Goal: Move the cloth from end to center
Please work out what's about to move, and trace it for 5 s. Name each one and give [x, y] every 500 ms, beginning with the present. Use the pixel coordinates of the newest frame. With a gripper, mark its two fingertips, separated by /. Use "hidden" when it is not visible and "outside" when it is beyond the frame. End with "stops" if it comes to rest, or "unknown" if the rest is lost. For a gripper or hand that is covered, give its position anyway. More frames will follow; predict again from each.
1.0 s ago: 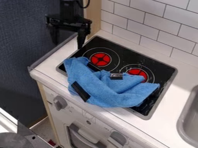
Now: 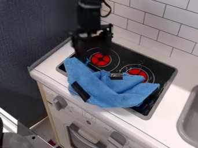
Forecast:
blue cloth: [108, 85] [108, 85] [108, 85] [108, 85] [108, 85] [108, 81] [119, 64] [123, 62] [123, 62] [122, 63] [121, 64]
black robot gripper: [82, 61]/[105, 55] [106, 73]/[118, 61] [115, 79]/[122, 67] [113, 84]/[117, 76] [113, 85]/[115, 81] [113, 78]/[116, 74] [126, 52]/[131, 49] [132, 55]/[138, 53] [126, 61]/[143, 56] [119, 49]/[140, 48] [110, 50]/[134, 51]

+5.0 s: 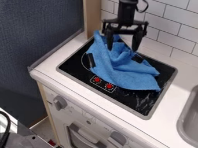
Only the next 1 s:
black robot gripper: [110, 50]/[134, 51] [102, 56]/[131, 55] [84, 65]/[115, 65]

